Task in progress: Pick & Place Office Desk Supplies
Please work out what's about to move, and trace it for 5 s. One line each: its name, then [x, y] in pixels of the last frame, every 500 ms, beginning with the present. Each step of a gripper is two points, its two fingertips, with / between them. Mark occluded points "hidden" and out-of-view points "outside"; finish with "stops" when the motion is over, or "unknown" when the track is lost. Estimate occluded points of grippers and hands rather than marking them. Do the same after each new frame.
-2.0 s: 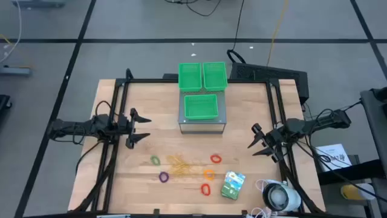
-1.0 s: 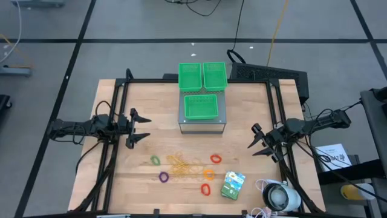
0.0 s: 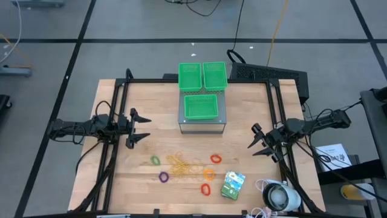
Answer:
robot's right gripper: [252, 156]/[248, 149] [252, 155]/[248, 149] [251, 154]/[248, 148] [252, 144]/[248, 139] [247, 136]/[245, 130] [247, 146]/[240, 137] [235, 171]/[235, 163] [241, 179]/[242, 172] [241, 179]/[244, 172] [241, 181]/[244, 175] [241, 181]/[242, 177]

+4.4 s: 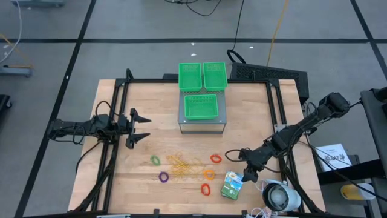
green and blue packet with yellow back: [233, 185] [232, 186] [232, 186] [229, 185] [217, 177] [210, 155] [204, 130] [198, 104] [198, 103] [199, 105] [197, 106]
robot's right gripper: [242, 182]/[244, 176] [241, 181]/[243, 177] [241, 182]/[241, 180] [239, 183]/[239, 183] [229, 178]/[229, 178] [216, 154]/[216, 154] [201, 114]/[201, 114] [201, 100]/[201, 100] [203, 104]/[203, 104] [203, 105]/[204, 104] [202, 107]/[204, 105]

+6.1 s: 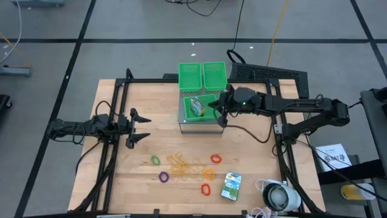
robot's right gripper: [208, 105]/[208, 105] [205, 108]/[205, 108] [200, 112]/[200, 112] [200, 110]/[200, 110] [206, 103]/[206, 103] [190, 99]/[190, 99] [188, 100]/[188, 100] [195, 105]/[195, 105] [225, 160]/[225, 160] [237, 190]/[229, 181] [241, 179]/[240, 171]

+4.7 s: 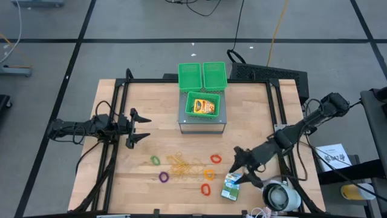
green and blue packet with white label: [231, 186] [231, 186] [231, 186] [231, 186] [231, 186] [231, 187] [225, 184] [211, 155] [200, 127] [204, 99] [202, 100]
robot's right gripper: [236, 183]/[231, 173] [241, 180]/[240, 174] [239, 180]/[239, 175] [238, 183]/[238, 178] [238, 181]/[238, 179] [238, 180]/[238, 180] [233, 182]/[233, 182] [219, 163]/[219, 163] [206, 130]/[206, 130] [205, 107]/[205, 107] [204, 110]/[204, 110]

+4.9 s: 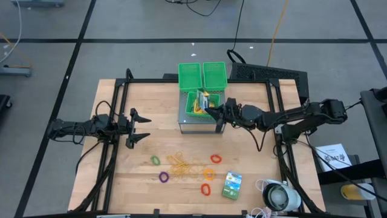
robot's right gripper: [205, 108]/[205, 108] [204, 111]/[204, 111] [203, 113]/[204, 110] [203, 114]/[204, 109] [201, 121]/[203, 114] [209, 117]/[210, 110] [209, 114]/[210, 112] [210, 114]/[210, 113] [208, 122]/[208, 118] [204, 118]/[204, 112] [206, 112]/[206, 111]

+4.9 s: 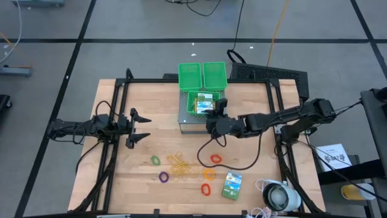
green and blue packet with yellow back: [204, 105] [202, 109] [201, 111] [202, 112] [202, 112] [202, 112] [202, 112] [201, 112] [201, 112] [201, 119] [199, 115]
green and blue packet with white label: [205, 103] [201, 107] [199, 111] [201, 111] [203, 111] [206, 109] [202, 107] [200, 106] [201, 107] [200, 113] [201, 105]
green plastic basket: [203, 104] [201, 107] [200, 109] [200, 110] [200, 110] [200, 110] [200, 110] [200, 110] [200, 110] [200, 119] [199, 114]
robot's right gripper: [206, 112]/[206, 110] [201, 114]/[201, 114] [200, 111]/[200, 111] [204, 104]/[204, 104] [205, 106]/[205, 106] [212, 103]/[212, 103] [205, 102]/[205, 102] [204, 99]/[204, 99] [210, 103]/[210, 103] [209, 108]/[209, 108] [210, 99]/[210, 99]

